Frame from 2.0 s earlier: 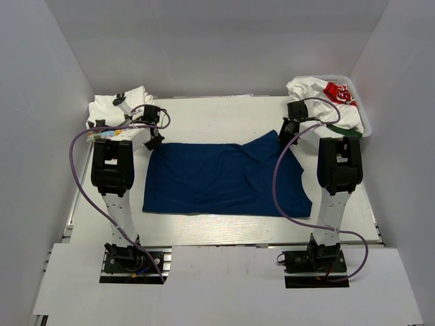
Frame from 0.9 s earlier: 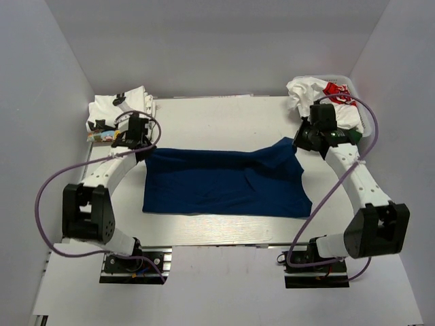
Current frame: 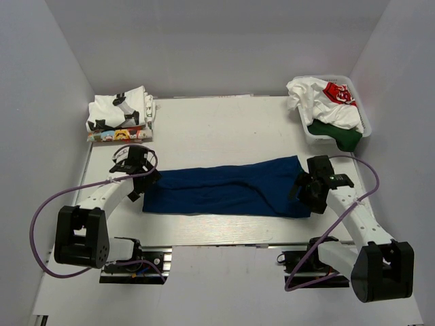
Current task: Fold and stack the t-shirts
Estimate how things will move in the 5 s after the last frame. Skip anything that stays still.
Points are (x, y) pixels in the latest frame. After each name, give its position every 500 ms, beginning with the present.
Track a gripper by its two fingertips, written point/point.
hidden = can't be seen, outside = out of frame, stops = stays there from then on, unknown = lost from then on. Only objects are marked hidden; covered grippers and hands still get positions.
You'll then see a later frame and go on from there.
navy blue t-shirt: (231, 190) (231, 190) (229, 186) (218, 178) (217, 176) (222, 171) (232, 160) stops
robot's left gripper: (139, 195)/(156, 180) (147, 178)/(164, 163) (160, 189)/(178, 177) (172, 215)/(195, 207) (176, 213)/(199, 215) (187, 216)/(209, 221) (235, 205)/(256, 210) (217, 207)/(239, 212) (197, 217)/(218, 219) (218, 217)/(221, 218) (218, 220)/(218, 220)
robot's right gripper: (290, 198)/(309, 209) (283, 171)/(302, 180) (264, 172)/(282, 179) (235, 127)/(252, 131) (238, 143)/(256, 145) (232, 139)/(249, 141) (231, 119)/(247, 121) (241, 127)/(259, 126) (254, 191)/(272, 193) (254, 216)/(267, 219) (261, 221)/(261, 221)

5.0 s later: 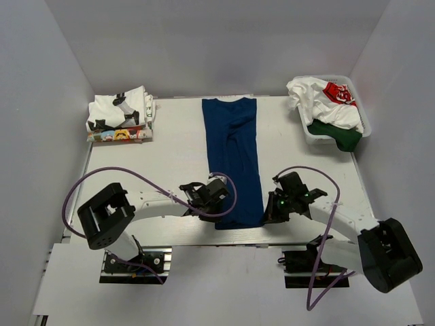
navy blue t-shirt: (234, 163) (233, 167) (231, 154) (231, 146) (230, 142) (230, 142) (230, 142) (228, 139) stops
robot's left gripper: (217, 221)/(217, 221) (213, 223)/(214, 223) (216, 192)/(216, 192) (212, 157)/(213, 157) (210, 145)/(210, 145) (198, 143)/(219, 140) (180, 162)/(201, 157) (177, 176)/(198, 171) (189, 173)/(210, 170) (204, 175)/(216, 174) (212, 177)/(212, 177)
robot's right gripper: (262, 221)/(262, 221) (261, 225)/(261, 225) (256, 187)/(256, 187) (252, 153)/(252, 153) (252, 141)/(252, 141) (241, 137)/(259, 141) (230, 154)/(247, 155) (215, 130)/(232, 130) (231, 133)/(249, 134) (253, 165)/(271, 167) (249, 170)/(266, 171)

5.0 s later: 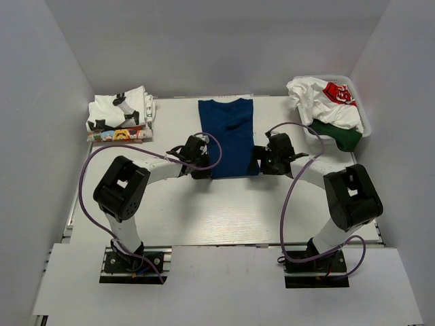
navy blue t-shirt: (228, 139) (228, 141) (229, 152) (227, 153) (225, 152) (225, 150) (225, 147) (225, 147) (222, 146) (196, 135) (161, 105)
robot's left gripper: (212, 177)/(212, 177) (211, 179)/(211, 179) (212, 178)/(212, 178) (208, 163)/(208, 163) (205, 139)/(205, 139) (203, 123)/(203, 123) (192, 125)/(211, 120) (195, 140)/(214, 139) (209, 144)/(209, 144) (180, 120)/(181, 121) (150, 96)/(152, 96)
robot's right gripper: (249, 169)/(266, 170) (255, 173)/(255, 173) (258, 176)/(258, 176) (256, 158)/(256, 158) (249, 138)/(249, 138) (249, 127)/(249, 127) (244, 119)/(258, 125) (249, 134)/(265, 138) (255, 140)/(271, 143) (263, 146)/(282, 150) (267, 146)/(285, 149)

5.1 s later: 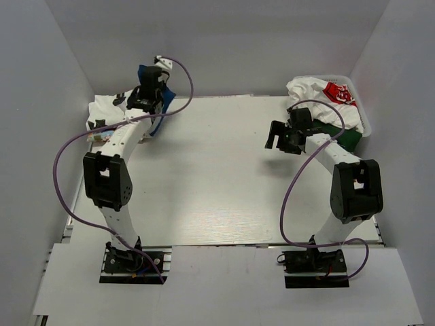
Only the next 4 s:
navy blue t-shirt: (155, 101) (141, 101) (130, 106) (128, 105) (128, 107) (128, 107) (126, 110) stops
robot's left gripper: (144, 89)/(146, 89) (129, 81)/(130, 82) (109, 97)/(111, 98) (104, 98)/(106, 98) (90, 98)/(112, 97) (95, 88)/(117, 84) (118, 117)/(137, 112) (114, 115)/(133, 109) (96, 70)/(120, 62)
robot's right gripper: (267, 146)/(285, 150) (266, 147)/(285, 151) (265, 147)/(283, 151) (264, 145)/(282, 149) (260, 145)/(277, 148) (258, 146)/(275, 150) (258, 149)/(275, 153) (258, 150)/(275, 154) (263, 139)/(280, 142)

